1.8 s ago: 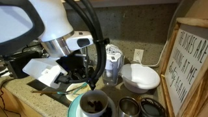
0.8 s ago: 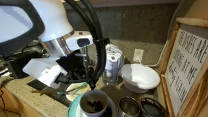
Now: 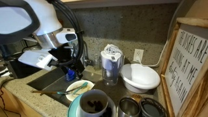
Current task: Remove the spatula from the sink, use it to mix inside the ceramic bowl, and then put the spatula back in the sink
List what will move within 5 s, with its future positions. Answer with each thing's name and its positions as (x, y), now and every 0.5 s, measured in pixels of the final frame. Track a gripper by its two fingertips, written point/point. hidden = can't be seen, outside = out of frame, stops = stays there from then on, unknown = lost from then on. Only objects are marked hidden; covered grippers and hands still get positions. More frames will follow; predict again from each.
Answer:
gripper: (81, 77)/(67, 73) (71, 71)/(58, 68) (64, 70)/(52, 67) (63, 72)/(50, 69) (63, 72)/(51, 69) (63, 70)/(51, 67) (62, 70)/(50, 68) (51, 70)/(41, 66) (45, 77)/(37, 71) (44, 82)/(36, 76) (38, 87)/(30, 80)

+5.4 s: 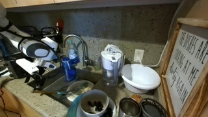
teal spatula with wooden handle: (49, 93) (49, 93) (49, 93) (49, 93) (49, 93) (49, 93) (49, 93) (49, 93) (49, 92) (50, 89) (52, 80)
gripper: (35, 89)/(27, 82) (38, 89)/(28, 83) (40, 88)/(30, 82) (37, 90)/(28, 84) (35, 92)/(25, 86) (39, 92)/(28, 88) (39, 93)/(29, 89) (37, 94)/(30, 91) (36, 94)/(33, 93) (38, 91)/(35, 90) (40, 81)/(37, 80)

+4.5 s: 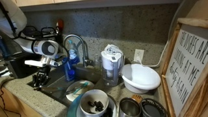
teal spatula with wooden handle: (50, 88) (52, 80) (47, 74) (43, 69) (37, 63) (31, 59) (30, 63) (41, 70) (69, 77) (77, 80) (81, 81)
gripper: (39, 90)/(36, 90) (40, 80)/(37, 80) (38, 72)/(35, 71) (29, 64)/(26, 63) (15, 52)/(13, 51) (7, 44)/(6, 43) outside (1, 61)/(4, 59) (44, 75)/(43, 72) (59, 82)/(58, 79) (60, 79)/(59, 76)

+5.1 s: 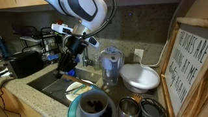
teal spatula with wooden handle: (78, 81) (70, 80) (67, 84) (63, 90) (61, 96) (63, 97) (70, 95) (76, 93) (77, 92) (70, 92) (68, 95)
gripper: (58, 78)/(57, 75) (49, 75)/(48, 73) (44, 78)/(43, 75) (39, 86)/(38, 82) (35, 91)/(35, 86) (36, 96)/(37, 92) (49, 97)/(48, 93) (60, 93)/(59, 89) (58, 88)/(57, 85) (49, 88)/(48, 85) (43, 89)/(42, 85)

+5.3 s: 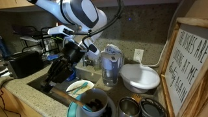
teal spatula with wooden handle: (68, 97) (79, 97) (80, 95) (76, 95) (77, 94) (81, 89) (81, 81) (83, 73) (85, 67) (84, 64) (75, 62)
gripper: (46, 91)/(44, 88) (60, 93)/(58, 90) (63, 91)/(60, 89) (55, 88)/(53, 86) (59, 87)/(57, 85) (64, 78)/(61, 77) (63, 67)/(60, 66) (72, 65)/(69, 65) (78, 64)/(74, 63) (79, 62)/(75, 61) (72, 61)/(69, 60)

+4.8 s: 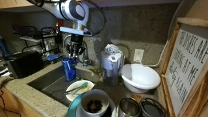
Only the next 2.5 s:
teal spatula with wooden handle: (80, 62) (68, 63) (61, 74) (64, 84) (66, 94) (68, 100)
gripper: (75, 61)/(71, 60) (67, 66)/(64, 64) (60, 79)/(57, 77) (57, 86)/(54, 84) (59, 87)/(52, 83) (66, 83)/(56, 77)

